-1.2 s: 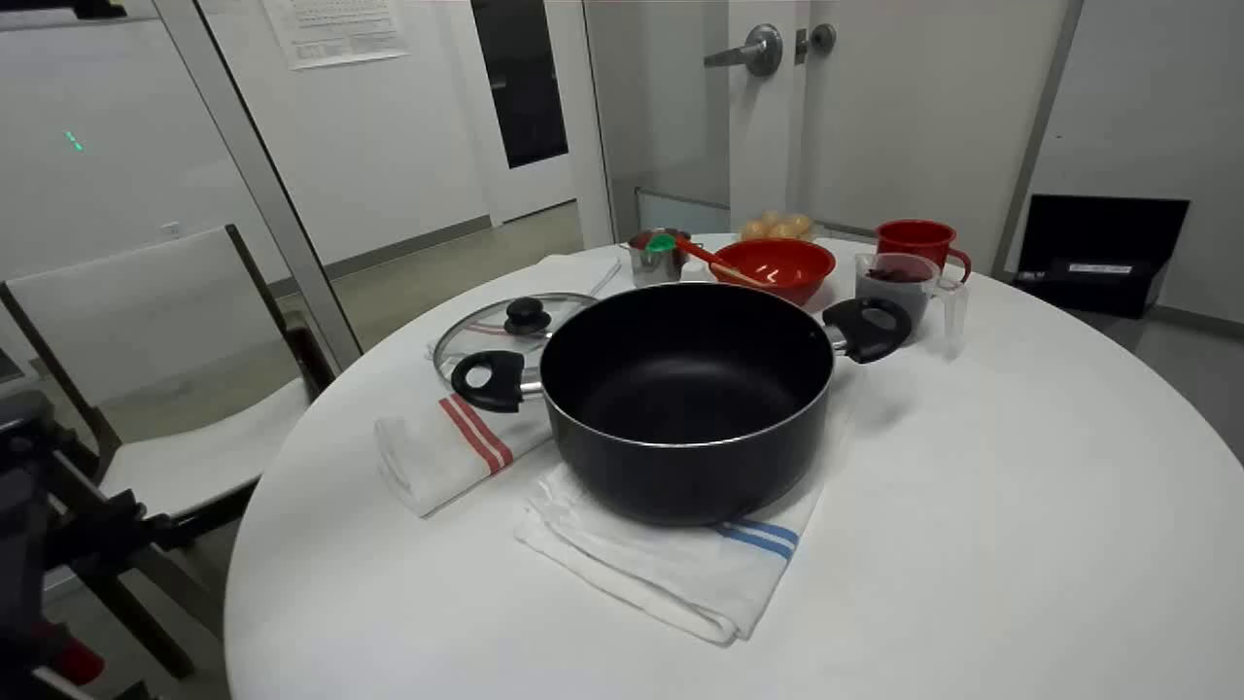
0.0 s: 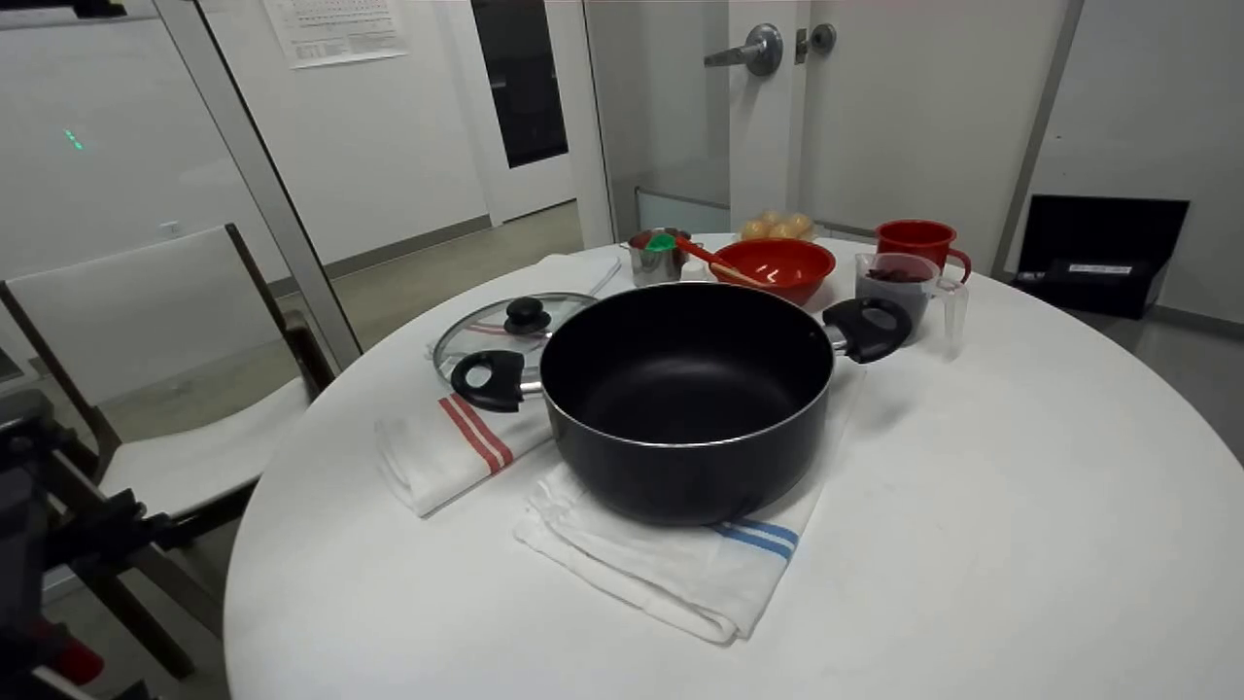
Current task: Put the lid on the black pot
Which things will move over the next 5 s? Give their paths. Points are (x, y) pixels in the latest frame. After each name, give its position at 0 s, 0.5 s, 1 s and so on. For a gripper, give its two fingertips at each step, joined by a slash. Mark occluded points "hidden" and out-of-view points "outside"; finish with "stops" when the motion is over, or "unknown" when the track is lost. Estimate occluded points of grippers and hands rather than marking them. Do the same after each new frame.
glass lid with black knob: (527, 342) (527, 342) (527, 342) (527, 342) (527, 342) (527, 342) (527, 342) (528, 342) (530, 340) (523, 328) (513, 295)
gripper: outside (390, 82)/(324, 87) (481, 172)/(413, 176) (504, 246)/(440, 248) (535, 296)/(473, 294) (565, 307)/(504, 303) (562, 316)/(501, 312) (556, 324)/(509, 320) (548, 318)/(515, 316) (544, 309)/(510, 307) (523, 267)/(487, 266)

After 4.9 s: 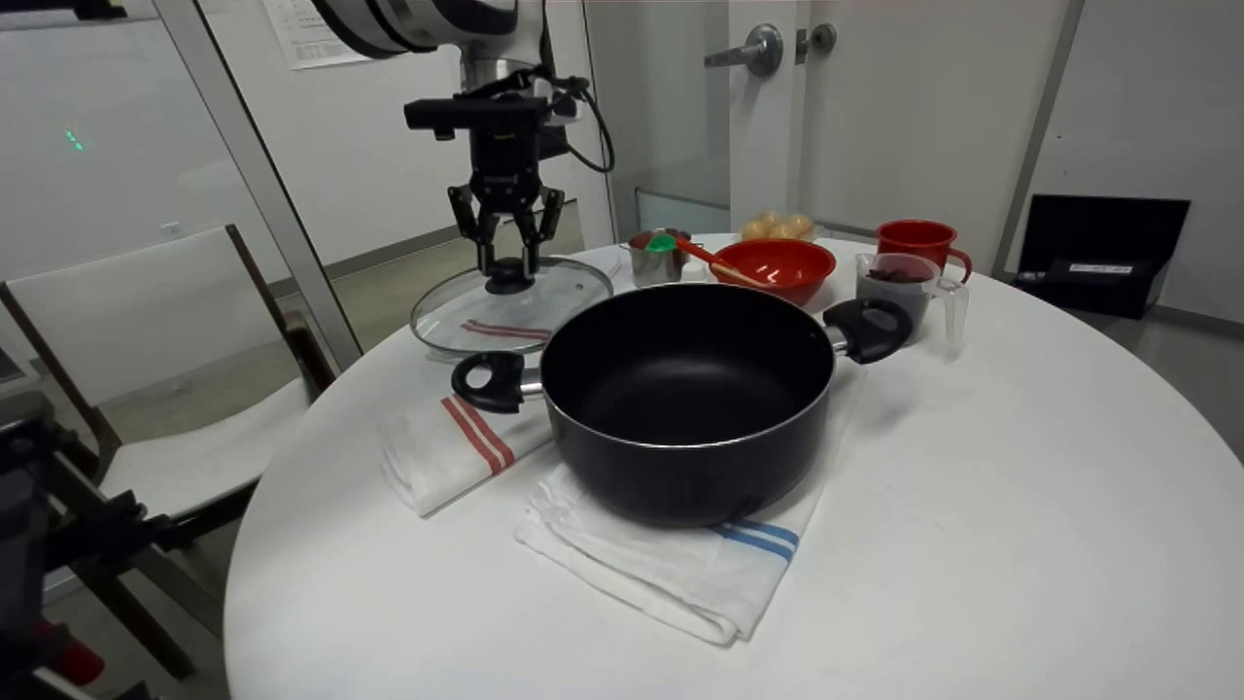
glass lid with black knob: (511, 305) (518, 268) (524, 230) (565, 244) (603, 273) (631, 303) (655, 331) (672, 346) (680, 352) stops
gripper: (529, 280)/(494, 278) (515, 229)/(478, 229) (537, 190)/(498, 190) (582, 208)/(541, 203) (624, 229)/(582, 219) (648, 262)/(607, 248) (670, 293)/(633, 275) (688, 309)/(652, 289) (692, 319)/(658, 298) stops

